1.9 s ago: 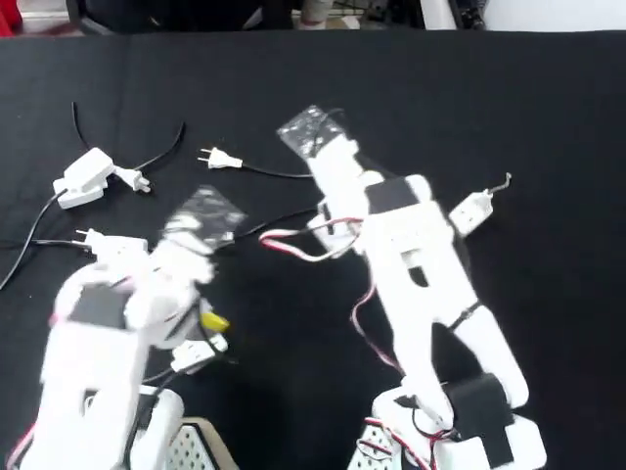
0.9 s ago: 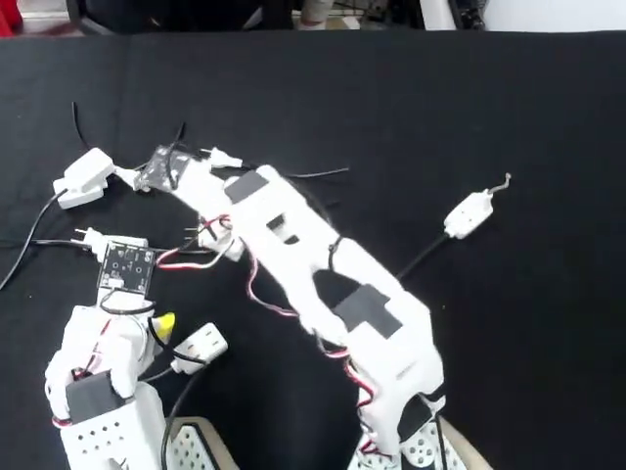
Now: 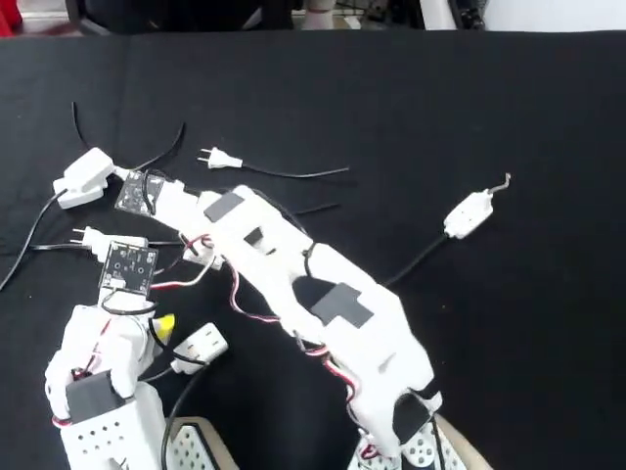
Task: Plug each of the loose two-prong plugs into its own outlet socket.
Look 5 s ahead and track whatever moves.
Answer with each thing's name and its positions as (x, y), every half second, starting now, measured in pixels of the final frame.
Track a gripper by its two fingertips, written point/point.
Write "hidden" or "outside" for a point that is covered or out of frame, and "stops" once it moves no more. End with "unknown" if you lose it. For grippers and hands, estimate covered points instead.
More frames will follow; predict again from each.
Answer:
white two-prong plug: hidden hidden (250, 211) (258, 177) (266, 183) (235, 235) hidden hidden (224, 246) (209, 230) (196, 215)
white two-prong plug: (96, 238) (116, 235) (162, 230) (182, 222) (210, 220) (277, 325) (305, 366) stops
right gripper: (195, 246)/(202, 233) (221, 231)/(229, 219) (257, 218)/(264, 206) (264, 185)/(270, 171) (272, 192)/(278, 177) (239, 244)/(246, 232) (231, 270)/(239, 258) (239, 277)/(247, 265) (229, 258)/(237, 246) (213, 237)/(220, 224) (203, 224)/(216, 202)

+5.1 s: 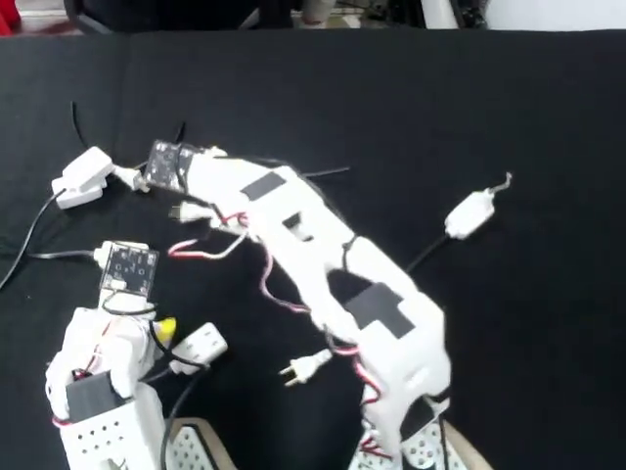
white two-prong plug: (306, 366) (306, 366) (306, 366) (306, 366) (306, 366) (306, 366) (306, 366) (306, 366) (306, 366) (300, 354) (300, 352)
right gripper: (202, 221)/(216, 197) (277, 215)/(294, 201) (317, 237)/(337, 228) (315, 278)/(336, 267) (342, 285)/(363, 276) (369, 292)/(390, 285) (417, 320)/(437, 319) (420, 333)/(438, 337) (412, 336)/(424, 337) (394, 301)/(403, 299) (359, 273)/(367, 269)

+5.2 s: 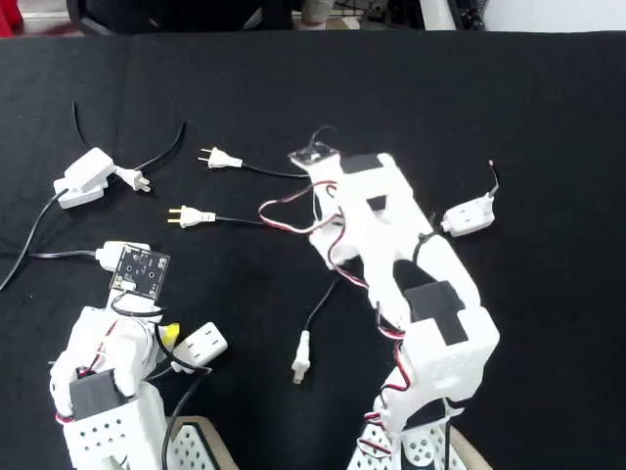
white two-prong plug: (192, 216) (192, 216) (192, 216) (192, 216) (192, 216) (192, 216) (192, 212) (193, 207) stops
white two-prong plug: (302, 356) (302, 356) (302, 356) (302, 356) (321, 356) (323, 302) hidden hidden hidden hidden hidden
right gripper: (341, 269)/(350, 264) (336, 270)/(357, 260) (322, 290)/(344, 275) (324, 295)/(336, 287) (317, 281)/(326, 277) (296, 233)/(305, 229) (292, 230)/(304, 225) (294, 240)/(309, 234) (295, 249)/(313, 241) stops

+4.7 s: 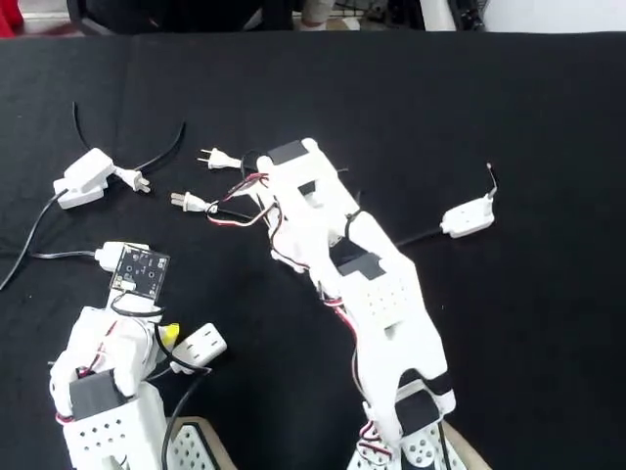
right gripper: (295, 255)/(314, 246) (297, 253)/(312, 247) (289, 233)/(302, 228) (280, 239)/(294, 234) (286, 263)/(300, 258) (286, 256)/(303, 250) (283, 234)/(304, 227) (285, 220)/(310, 213) (279, 226)/(304, 217) (280, 243)/(303, 234) (278, 239)/(298, 231)

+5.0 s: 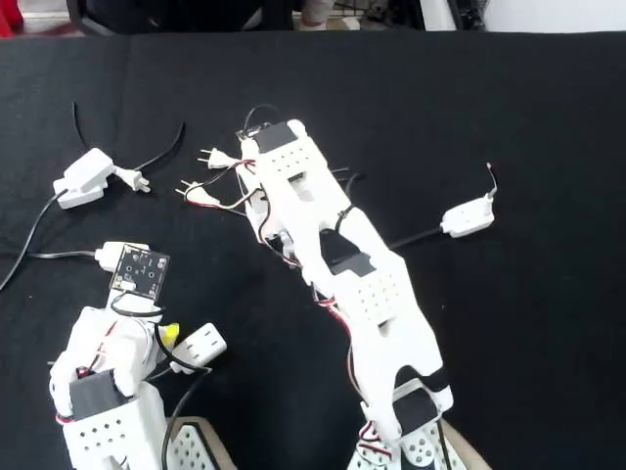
white two-prong plug: (292, 250) (291, 250) (288, 249) (285, 248) (276, 227) (272, 202) (277, 197) (260, 206) (250, 217) (246, 223) (245, 233)
left gripper: (170, 323)/(179, 325) (170, 323)/(179, 325) (170, 323)/(179, 325) (170, 323)/(179, 325) (167, 312)/(183, 315) (166, 287)/(199, 291) (182, 242)/(246, 252) (194, 234)/(256, 248) (190, 233)/(251, 249) (183, 230)/(245, 245) (165, 235)/(219, 245)
right gripper: (278, 239)/(298, 231) (279, 241)/(293, 234) (276, 239)/(290, 233) (273, 237)/(287, 232) (267, 214)/(281, 213) (267, 191)/(281, 194) (266, 192)/(284, 195) (250, 202)/(270, 204) (240, 215)/(260, 213) (236, 223)/(256, 221) (236, 234)/(255, 232)

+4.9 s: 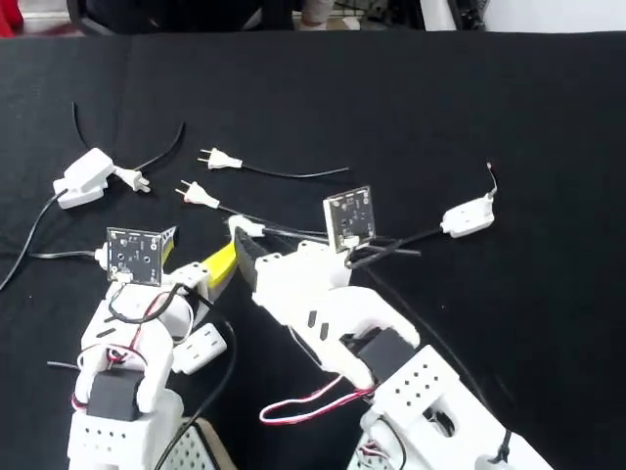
white two-prong plug: (245, 226) (245, 250) hidden (208, 315) (214, 322) (208, 338) hidden hidden hidden hidden hidden
white outlet socket: (200, 349) (200, 349) (200, 349) (200, 349) (200, 349) (191, 359) (193, 357) (256, 313) (390, 265) (483, 268) (484, 269)
white socket with wire stub: (468, 216) (468, 216) (468, 216) (468, 216) (468, 216) (468, 216) (468, 216) (475, 214) (526, 196) (583, 168) (584, 168)
left gripper: (177, 226)/(240, 240) (131, 259)/(162, 259) (90, 277)/(102, 272) (92, 288)/(102, 283) (92, 290)/(104, 285) (92, 290)/(104, 285) (92, 290)/(104, 286) (92, 290)/(104, 286) (92, 290)/(104, 286) (94, 288)/(110, 283) (96, 271)/(138, 269)
right gripper: (236, 227)/(256, 226) (235, 253)/(253, 248) (215, 300)/(229, 302) (204, 309)/(218, 315) (209, 314)/(223, 320) (204, 329)/(218, 336) (208, 325)/(222, 332) (275, 286)/(287, 295) (415, 250)/(422, 262) (515, 258)/(518, 272) (517, 258)/(521, 273)

